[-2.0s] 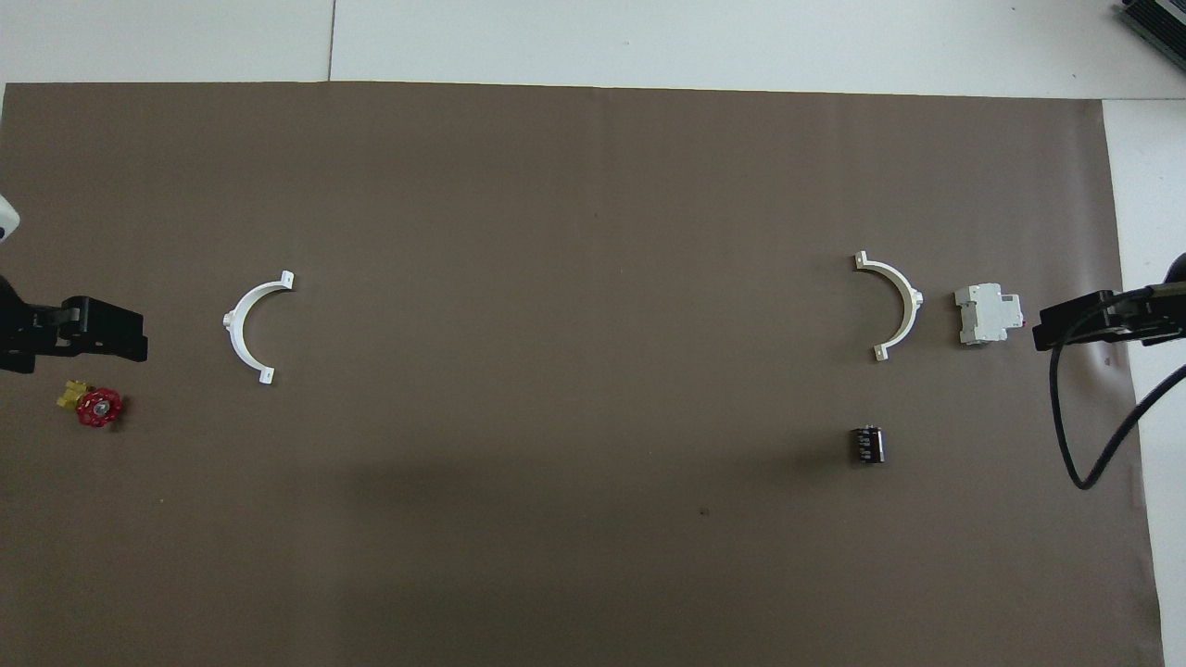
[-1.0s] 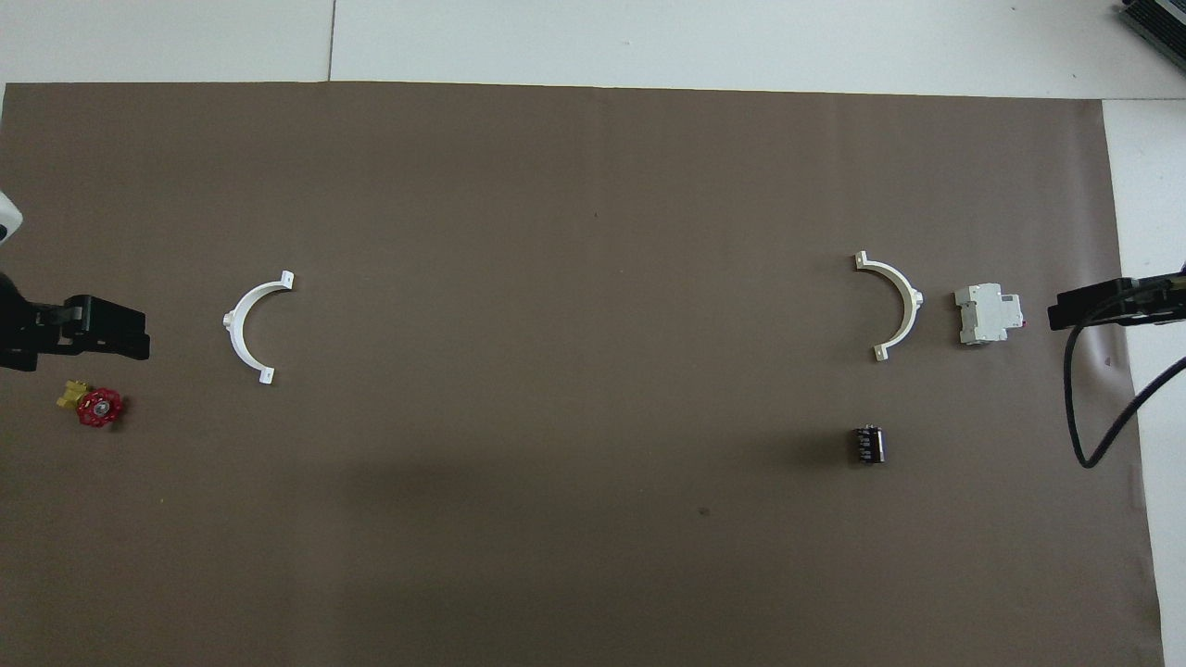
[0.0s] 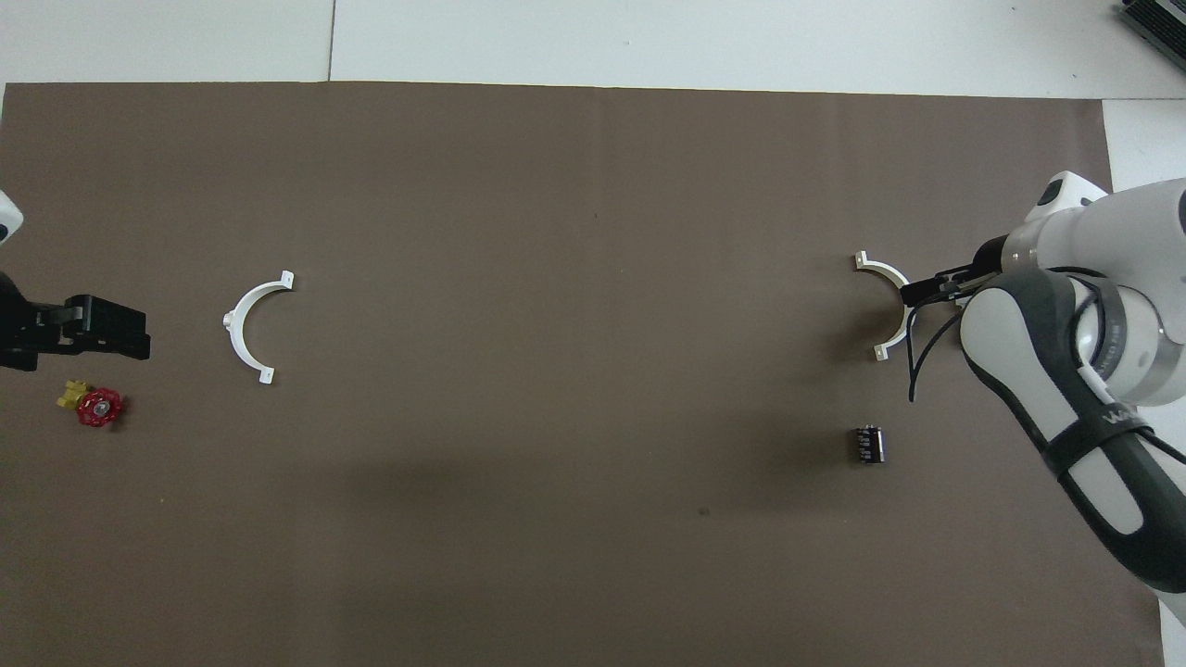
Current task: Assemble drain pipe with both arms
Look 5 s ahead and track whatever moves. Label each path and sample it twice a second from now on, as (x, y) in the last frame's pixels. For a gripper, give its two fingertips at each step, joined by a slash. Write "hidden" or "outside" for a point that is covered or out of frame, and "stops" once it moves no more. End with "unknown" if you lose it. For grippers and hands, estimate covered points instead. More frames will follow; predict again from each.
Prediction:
white half-ring pipe clamp: (891, 306) (891, 306) (891, 306) (891, 300) (790, 281) (662, 298) (609, 326) (602, 333) stops
robot's left gripper: (133, 344)/(25, 356) (133, 344)/(25, 356) (133, 344)/(25, 356) (133, 344)/(25, 356) (133, 344)/(25, 356) (133, 344)/(25, 356) (133, 344)/(25, 356) (133, 344)/(25, 356) (133, 344)/(25, 356) (133, 344)/(25, 356) (163, 322)/(64, 334)
robot's right gripper: (950, 282)/(894, 302) (938, 290)/(900, 304) (924, 297)/(902, 304) (923, 277)/(910, 281) (800, 270)/(786, 270) (664, 312)/(650, 311) (630, 338)/(616, 338) (632, 339)/(618, 339) (633, 341)/(617, 341) (665, 327)/(599, 325) (818, 273)/(741, 268)

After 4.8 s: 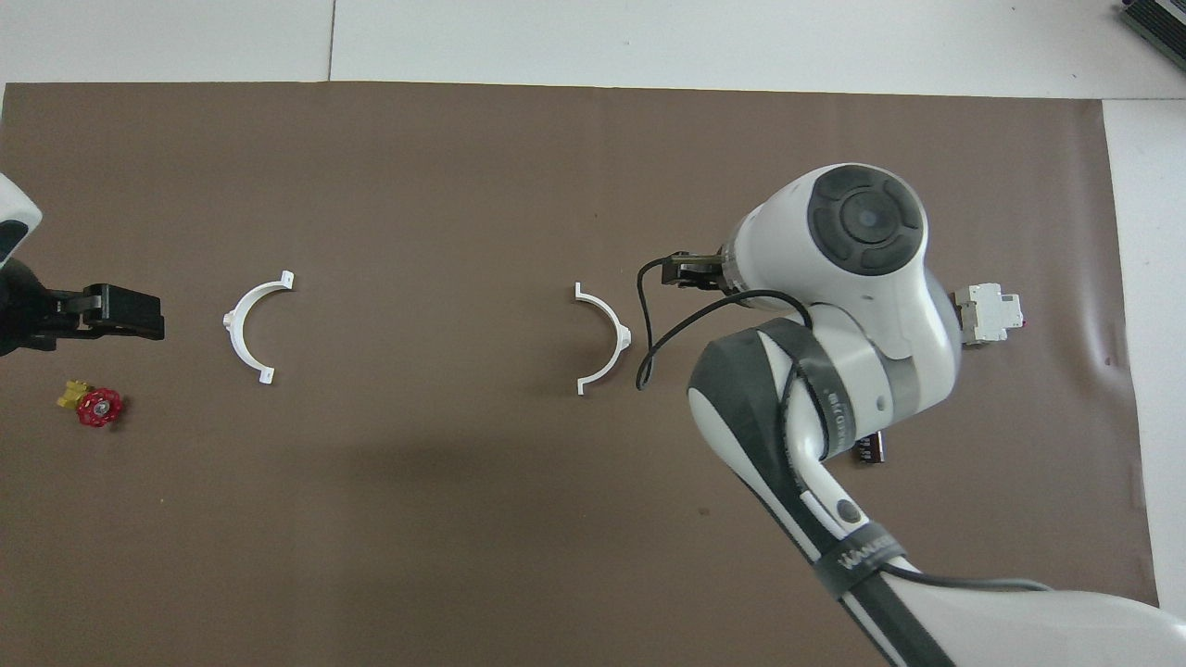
white half-ring pipe clamp: (256, 326) (256, 326) (256, 326) (256, 326) (256, 326) (256, 326) (258, 327) (311, 305) (399, 291) (486, 299) (514, 318)
robot's left gripper: (145, 326)/(40, 337) (196, 315)/(110, 328) (265, 306)/(200, 329) (281, 319)/(221, 345) (245, 324)/(183, 346) (255, 324)/(195, 345) (245, 334)/(224, 342) (270, 324)/(266, 327) (396, 313)/(392, 316) (485, 312)/(481, 315) (513, 339)/(509, 342)
robot's right gripper: (761, 284)/(686, 278) (958, 285)/(873, 280) (1085, 323)/(994, 316) (1170, 343)/(1079, 340) (1146, 332)/(1044, 324) (1165, 329)/(1062, 323) stops

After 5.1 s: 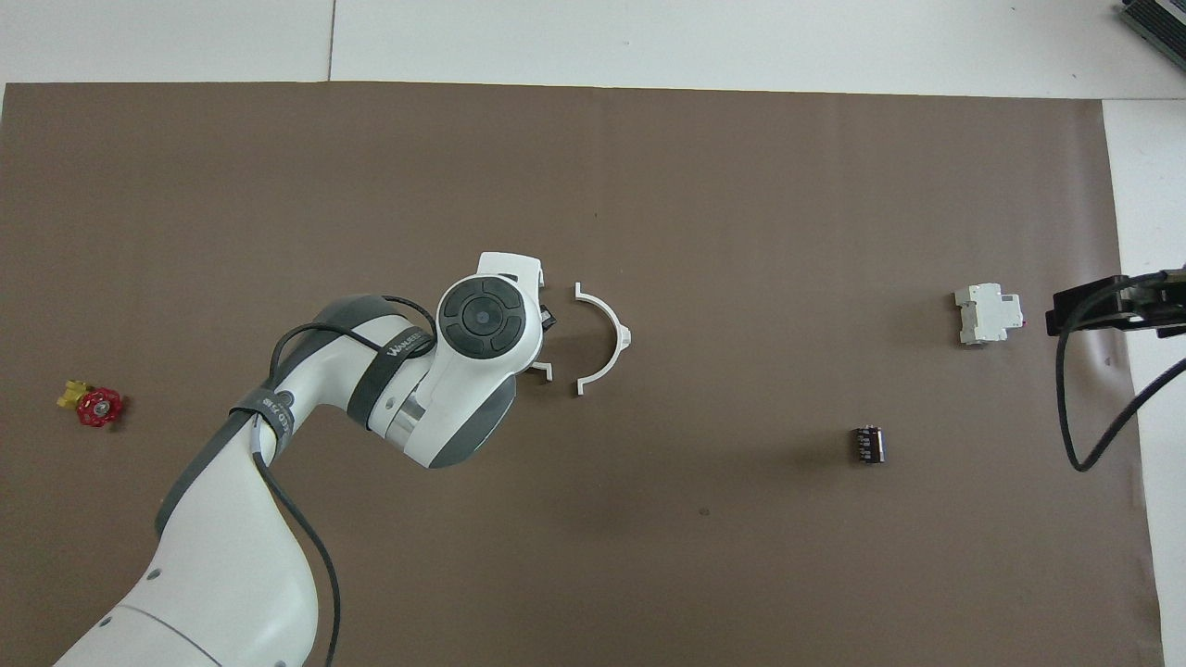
white half-ring pipe clamp: (521, 322) (531, 329) (537, 332) (542, 334) (550, 338) stops
robot's left gripper: (512, 341)/(508, 344) (521, 348)/(517, 352) (528, 351)/(524, 354) (535, 353)/(531, 356) (541, 348)/(537, 352) (543, 357)/(539, 360) (543, 358)/(540, 361) (548, 354)/(535, 364) (566, 337)/(516, 377) (521, 308)/(464, 348) (238, 273)/(144, 302)

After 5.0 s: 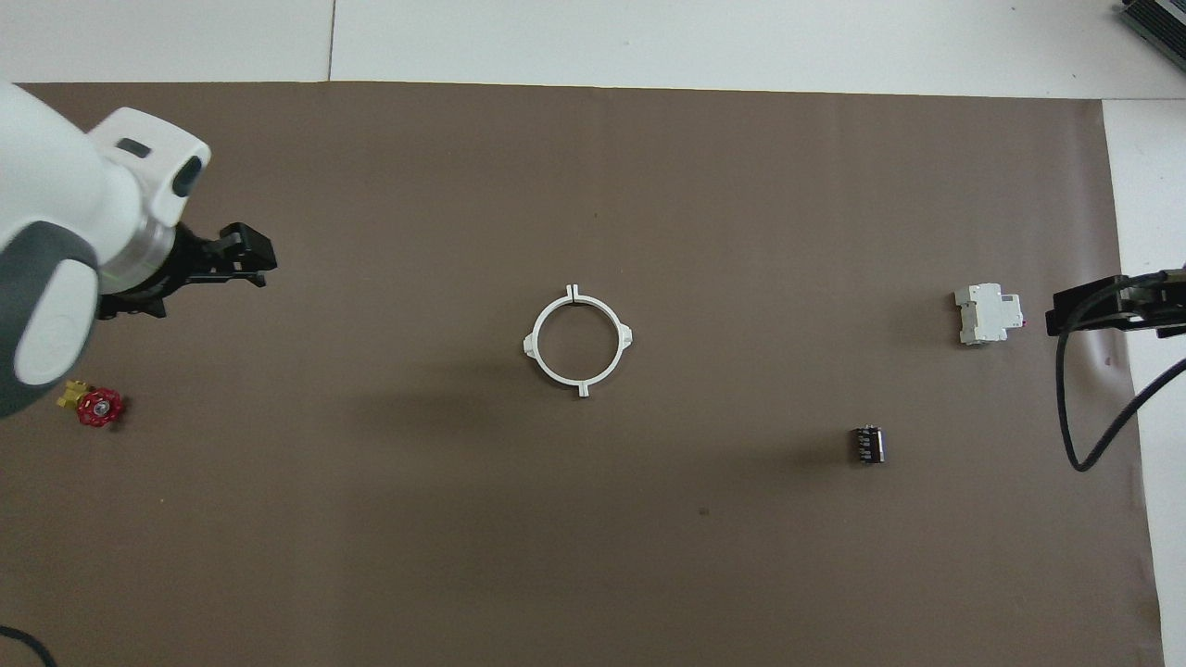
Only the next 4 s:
robot's left gripper: (248, 273)/(156, 302) (85, 337)/outside (121, 368)/(12, 392) (134, 382)/(30, 386) (145, 348)/(44, 362) (134, 323)/(33, 339) (130, 323)/(29, 339) stops

